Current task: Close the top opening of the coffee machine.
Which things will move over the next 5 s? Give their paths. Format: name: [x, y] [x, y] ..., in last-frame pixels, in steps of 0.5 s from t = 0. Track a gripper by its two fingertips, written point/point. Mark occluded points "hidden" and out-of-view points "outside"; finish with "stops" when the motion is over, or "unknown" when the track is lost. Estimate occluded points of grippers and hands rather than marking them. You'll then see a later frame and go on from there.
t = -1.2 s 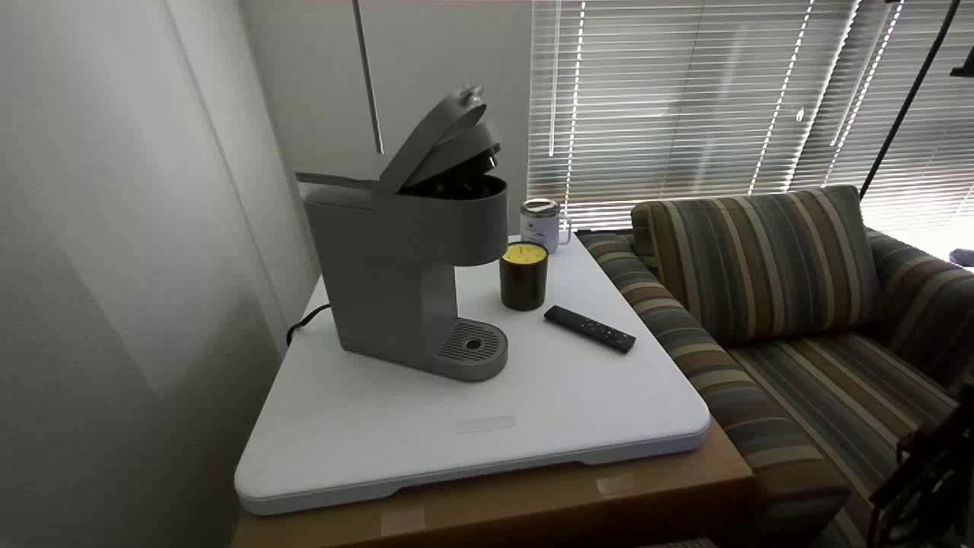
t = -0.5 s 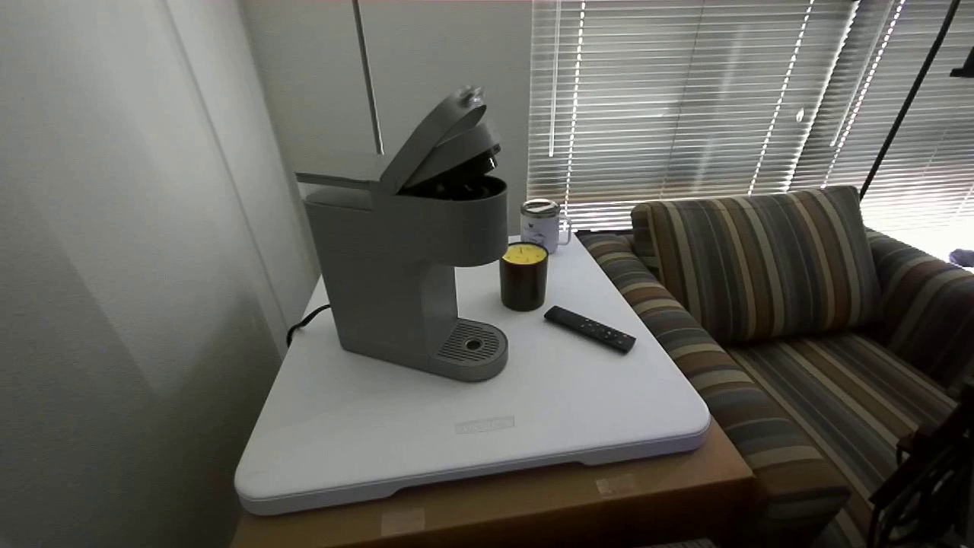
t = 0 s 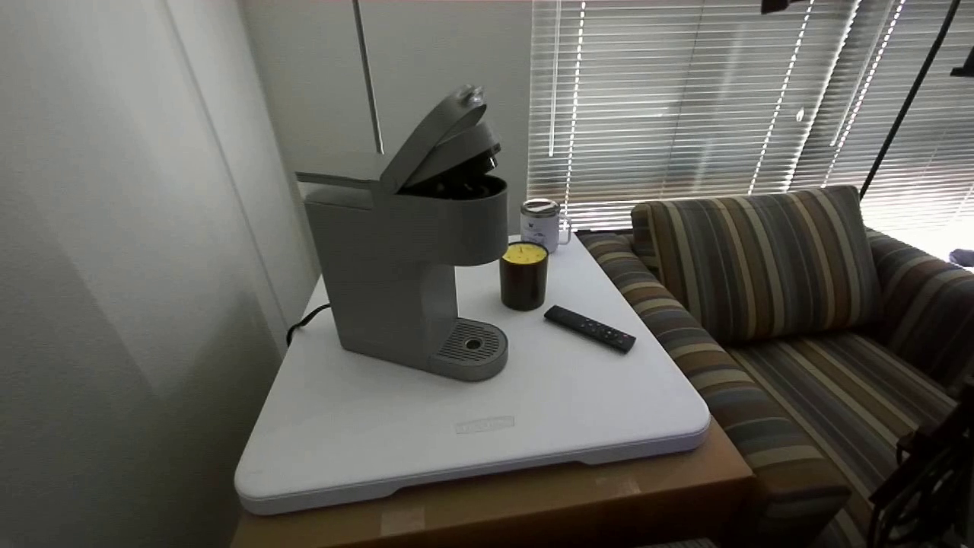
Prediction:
gray coffee machine lid: [443, 140] [443, 140] [443, 140] [443, 140] [443, 140] [443, 140] [443, 140] [445, 143] [447, 149] [450, 160] [452, 169]
gripper: outside/[774, 9] [701, 28]/[688, 38] [622, 28]/[608, 38] [557, 32]/[547, 39] [504, 47]/[502, 48] [468, 52]/[468, 53] [462, 75]/[462, 75] [467, 87]/[466, 87] [477, 95]/[477, 96] [493, 123]/[492, 123] [497, 135]/[497, 135]

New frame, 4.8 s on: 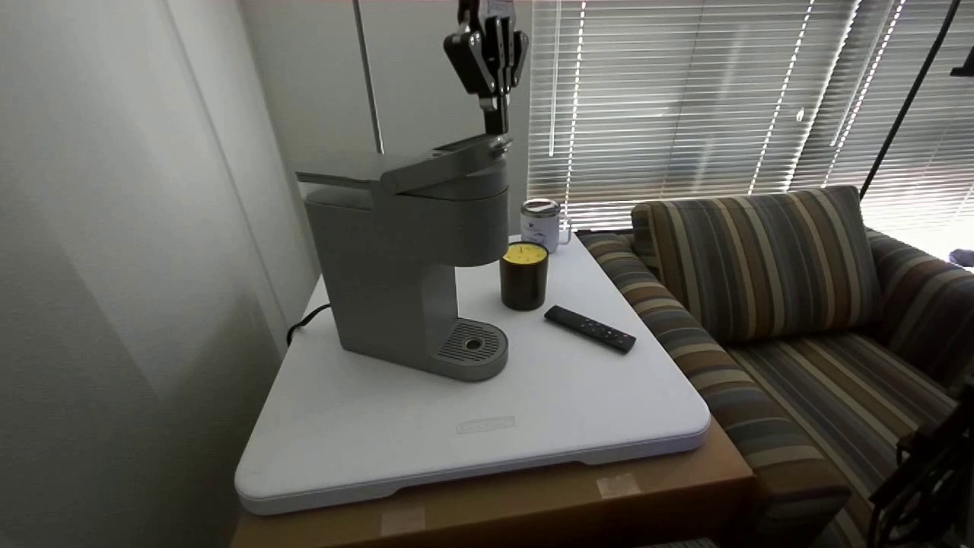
gripper: [497, 133]/[496, 134] [500, 139]/[500, 139] [522, 173]/[521, 173] [529, 176]/[528, 176] [537, 170]/[537, 170] [544, 156]/[544, 157] [564, 122]/[563, 122] [588, 88]/[581, 95] [604, 73]/[586, 86] [608, 70]/[587, 78] [608, 70]/[588, 76]

